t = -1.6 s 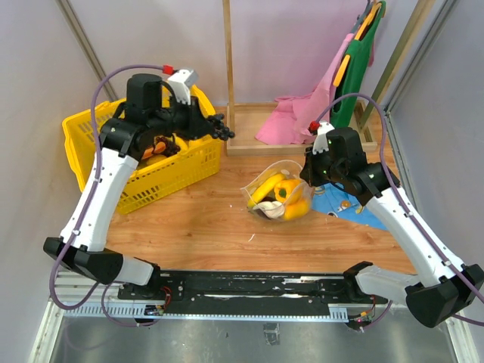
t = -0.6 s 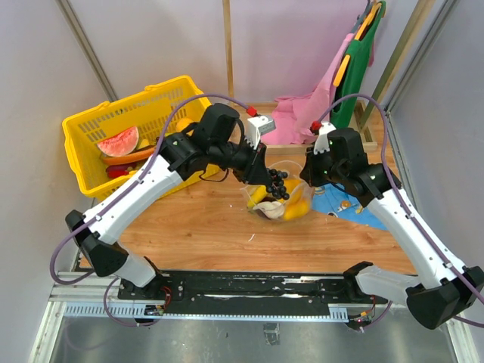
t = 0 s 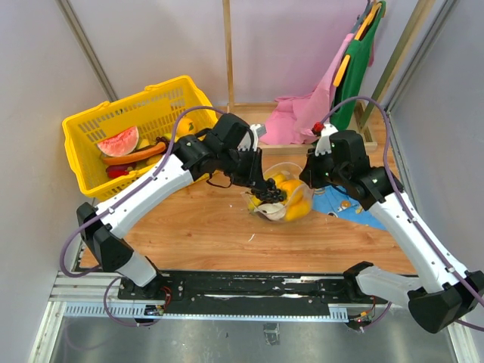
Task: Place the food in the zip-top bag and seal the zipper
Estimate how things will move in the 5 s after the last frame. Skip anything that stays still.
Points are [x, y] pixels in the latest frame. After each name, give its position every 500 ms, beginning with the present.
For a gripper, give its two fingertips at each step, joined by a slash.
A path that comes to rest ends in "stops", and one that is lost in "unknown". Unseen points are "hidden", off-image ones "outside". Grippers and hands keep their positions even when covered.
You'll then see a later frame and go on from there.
bunch of dark grapes: [269, 192] [267, 196] [265, 200] [265, 199] [262, 197] [256, 196] [255, 202] [277, 212] [284, 212] stops
clear zip-top bag of food: [278, 194] [277, 195] [277, 196] [276, 196] [274, 197] [265, 199] [263, 201] [272, 203] [276, 203] stops
robot's left gripper: [265, 189]/[266, 189] [263, 191]/[271, 191] [270, 187]/[287, 189] [239, 184]/[258, 190] [239, 189]/[239, 189] [234, 183]/[234, 183] [217, 182]/[237, 194] [218, 187]/[236, 206] [240, 194]/[253, 216] [264, 205]/[277, 231] [270, 207]/[282, 228]
robot's right gripper: [300, 176]/[301, 176] [297, 178]/[297, 178] [297, 178]/[297, 177] [297, 177]/[298, 177] [300, 177]/[300, 177] [298, 177]/[298, 177] [293, 177]/[294, 176] [294, 172]/[295, 172] [294, 169]/[294, 169] stops

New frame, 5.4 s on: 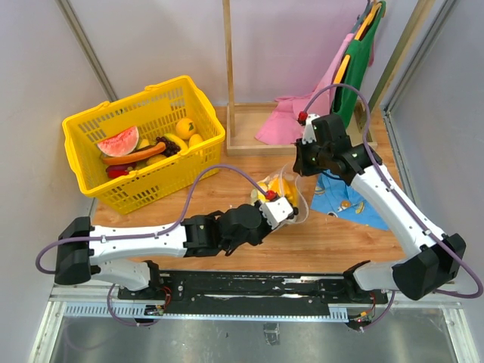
bunch of dark grapes: [287, 211] [252, 204] [242, 201] [241, 203] [241, 203] [241, 202] [240, 200] [240, 195] [241, 198] [249, 200] [254, 205]
clear zip-top bag of food: [278, 202] [262, 204] [245, 197] [244, 199] [244, 200] [243, 199] [243, 197] [255, 195] [258, 201] [263, 200] [266, 201]
robot's left gripper: [277, 218]/[277, 218] [238, 192]/[238, 192] [231, 195]/[231, 195] [230, 195]/[230, 195] [229, 197]/[229, 197] [229, 196]/[229, 196] [223, 194]/[223, 194] [212, 189]/[212, 189] [213, 190]/[213, 190] [209, 174]/[228, 192] [245, 166]/[259, 187]
robot's right gripper: [294, 169]/[295, 169] [297, 170]/[297, 170] [300, 168]/[311, 163] [289, 186]/[299, 174] [280, 180]/[286, 165] [273, 179]/[276, 166] [276, 172]/[276, 171] [293, 172]/[294, 171] [298, 185]/[298, 184] stops

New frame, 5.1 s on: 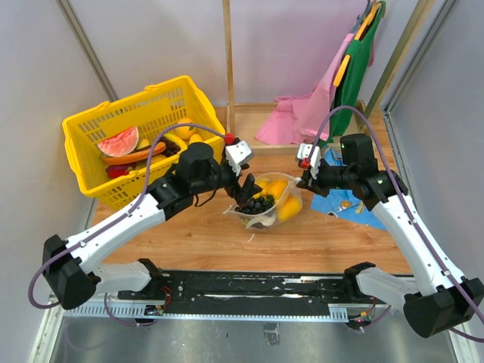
bunch of dark grapes: [254, 206] [255, 208] [257, 213] [260, 212] [266, 209] [272, 205] [261, 201] [250, 205] [249, 207] stops
clear zip-top bag of food: [266, 201] [267, 202] [268, 204] [273, 204] [282, 202] [292, 201] [283, 204] [271, 209] [269, 211] stops
robot's left gripper: [250, 168]/[262, 188] [262, 184]/[262, 184] [261, 187]/[261, 187] [257, 181]/[260, 186] [275, 175]/[281, 189] [288, 191]/[290, 196] [276, 187]/[276, 187] [265, 191]/[265, 191] [265, 194]/[265, 194] [264, 193]/[264, 194] [267, 178]/[274, 196]
robot's right gripper: [297, 184]/[297, 182] [297, 184]/[298, 182] [292, 191]/[293, 189] [295, 179]/[296, 177] [299, 181]/[300, 179] [297, 181]/[297, 179] [289, 182]/[290, 180] [282, 192]/[285, 180] [280, 198]/[285, 185] [280, 189]/[280, 189] [281, 190]/[281, 190]

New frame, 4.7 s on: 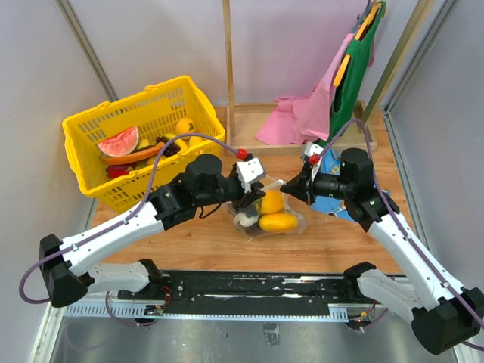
robot's left gripper: [264, 187]/[267, 194] [270, 180]/[276, 199] [279, 178]/[282, 196] [282, 189]/[282, 194] [281, 192]/[281, 193] [280, 193]/[280, 194] [281, 189]/[282, 195] [281, 193]/[281, 193] [274, 191]/[274, 191] stops
robot's right gripper: [280, 189]/[281, 188] [281, 191]/[281, 191] [281, 194]/[281, 194] [283, 195]/[283, 195] [282, 195]/[283, 193] [279, 195]/[280, 195] [280, 195]/[280, 195] [282, 195]/[282, 194] [281, 197]/[283, 191] [272, 201]/[275, 189] [272, 195]/[272, 195]

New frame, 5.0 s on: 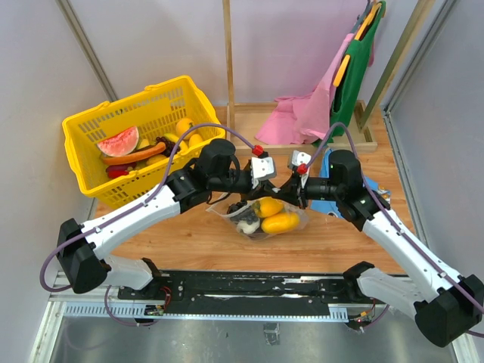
robot's left gripper: [276, 193]/[276, 193] [277, 189]/[278, 196] [278, 191]/[278, 192] [272, 192]/[272, 192] [273, 193]/[273, 193] [273, 193]/[273, 194] [270, 191]/[270, 192] [271, 193]/[271, 194] [271, 194]/[271, 194] [267, 193]/[268, 193] [260, 197]/[260, 198]
robot's right gripper: [271, 195]/[272, 195] [272, 195]/[273, 194] [276, 193]/[277, 192] [278, 193]/[279, 190] [275, 193]/[276, 186] [275, 191]/[275, 190] [283, 187]/[283, 186] [276, 192]/[278, 183] [273, 191]/[273, 191] [284, 184]/[284, 183] [288, 187]/[292, 176]

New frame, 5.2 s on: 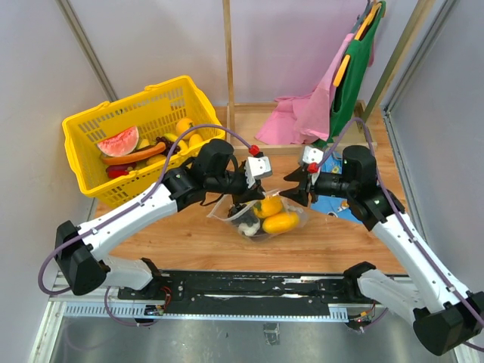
bunch of dark grapes: [241, 214] [243, 214] [247, 211] [252, 209] [259, 205] [265, 202] [260, 202] [256, 201] [251, 200] [249, 200] [246, 200]
clear zip-top bag of food: [262, 215] [262, 215] [265, 210] [268, 207] [276, 203] [282, 201] [279, 202] [276, 203] [273, 204] [270, 203] [267, 202]
robot's left gripper: [265, 196]/[265, 196] [268, 195]/[268, 196] [269, 192]/[269, 192] [261, 196]/[261, 196] [254, 198]/[254, 199] [246, 201]/[246, 201] [241, 198]/[242, 198] [232, 189]/[232, 189] [227, 200]/[227, 200] [216, 180]/[227, 184] [153, 141]/[183, 143]
robot's right gripper: [279, 193]/[283, 179] [271, 191]/[272, 190] [282, 182]/[283, 181] [295, 175]/[296, 175] [308, 171]/[309, 170] [317, 166]/[318, 166] [311, 164]/[311, 163] [297, 166]/[298, 165] [292, 172]/[296, 171] [310, 157]/[337, 152] [362, 149]/[402, 149]

